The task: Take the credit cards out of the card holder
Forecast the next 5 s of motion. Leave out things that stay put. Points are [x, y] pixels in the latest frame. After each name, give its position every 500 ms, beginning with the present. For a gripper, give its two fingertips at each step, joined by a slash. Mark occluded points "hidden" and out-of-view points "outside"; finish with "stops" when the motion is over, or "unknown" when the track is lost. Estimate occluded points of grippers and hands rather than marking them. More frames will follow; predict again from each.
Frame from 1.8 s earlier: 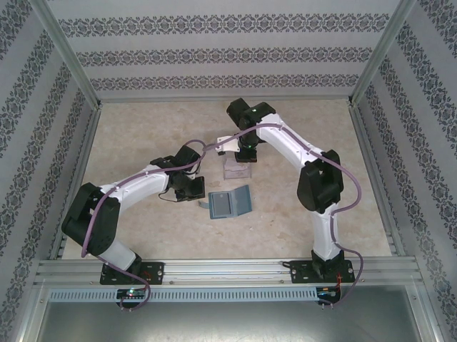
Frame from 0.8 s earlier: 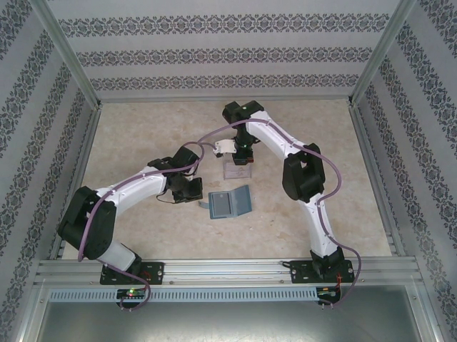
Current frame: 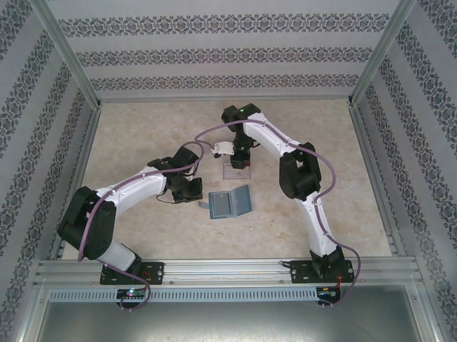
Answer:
robot's left gripper: [199, 198]/[200, 197] [199, 197]/[200, 197] [201, 195]/[202, 195] [205, 194]/[206, 193] [208, 193]/[209, 193] [211, 197]/[212, 196] [212, 201]/[213, 201] [211, 203]/[212, 203] stops
robot's right gripper: [235, 169]/[235, 169] [235, 169]/[236, 167] [239, 165]/[240, 160] [232, 162]/[235, 160] [229, 166]/[232, 166] [226, 173]/[227, 174] [224, 188]/[225, 189] [221, 196]/[222, 197] [217, 202]/[217, 202] stops

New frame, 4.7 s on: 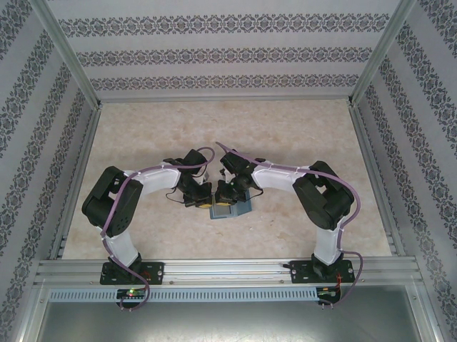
robot's right gripper: [215, 204]/[217, 204] [217, 204]/[222, 205] [219, 204]/[227, 204] [221, 204]/[230, 204] [219, 205]/[233, 204] [220, 205]/[233, 204] [225, 203]/[235, 203] [230, 201]/[230, 201] [234, 199]/[235, 199] [238, 200]/[238, 200] [240, 204]/[242, 204]

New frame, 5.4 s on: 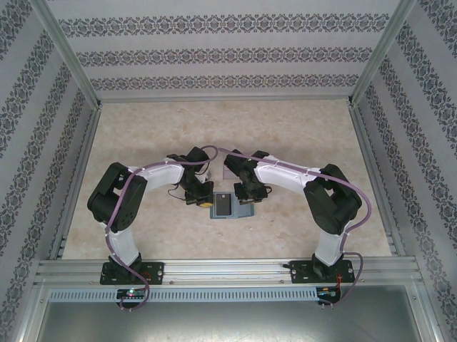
robot's left gripper: [211, 204]/[212, 204] [211, 204]/[212, 204] [211, 199]/[211, 199] [218, 196]/[218, 196] [220, 201]/[220, 201] stops
robot's right gripper: [243, 204]/[248, 203] [246, 204]/[254, 203] [243, 199]/[252, 198] [231, 197]/[234, 197] [227, 200]/[227, 200] [228, 200]/[228, 200] [227, 202]/[227, 202] [227, 202]/[227, 202] [230, 202]/[230, 202] [231, 201]/[234, 202] [229, 203]/[235, 204]

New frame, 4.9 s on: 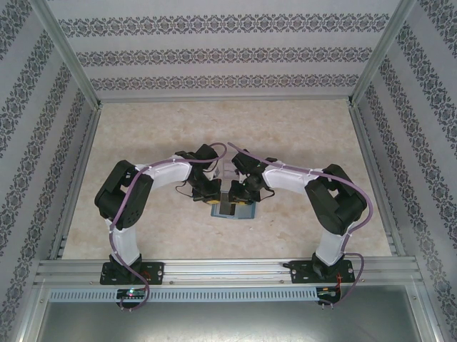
black credit card: [228, 204] [228, 204] [233, 204] [237, 204] [240, 204] [241, 203] [240, 202] [238, 201] [235, 200] [233, 199] [236, 189]
robot's right gripper: [230, 202]/[235, 203] [231, 203]/[234, 204] [232, 202]/[233, 202] [241, 202]/[241, 202] [244, 201]/[244, 201] [244, 200]/[244, 200] [243, 198]/[243, 198] [238, 198]/[240, 199] [237, 197]/[237, 197] [233, 196]/[233, 196] [236, 189]/[236, 189]

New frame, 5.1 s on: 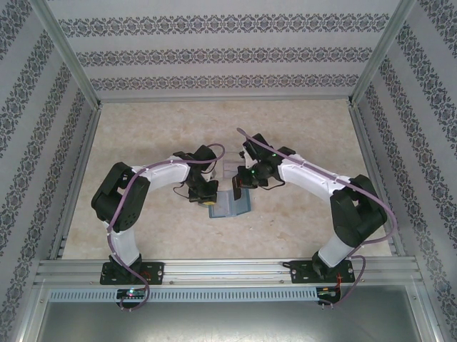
black credit card: [236, 187] [241, 170] [241, 167] [239, 161] [238, 155] [239, 157] stops
robot's left gripper: [214, 203]/[214, 203] [214, 197]/[215, 197] [212, 191]/[214, 191] [207, 193]/[209, 192] [202, 194]/[205, 193] stops
robot's right gripper: [236, 186]/[236, 186] [240, 169]/[240, 169] [240, 165]/[240, 165] [237, 154]/[237, 154] [236, 149]/[236, 149] [236, 156]/[236, 156] [237, 160]/[236, 156] [236, 154]/[236, 150] [236, 152]/[236, 147] [235, 153]/[235, 149] [235, 145]/[236, 140]

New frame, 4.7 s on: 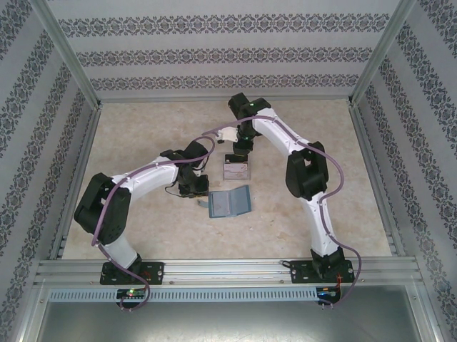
robot's left gripper: [203, 195]/[205, 195] [206, 196]/[208, 196] [208, 197]/[210, 196] [211, 201]/[211, 201] [210, 204]/[210, 204] stops
robot's right gripper: [236, 153]/[236, 148] [234, 142]/[236, 140] [233, 154]/[234, 154] [222, 177]/[222, 177] [218, 189]/[219, 189] [214, 200]/[214, 200] [212, 201]/[214, 202] [213, 204]/[214, 205] [213, 204]/[215, 205] [214, 203]/[220, 204] [220, 203]/[227, 204]

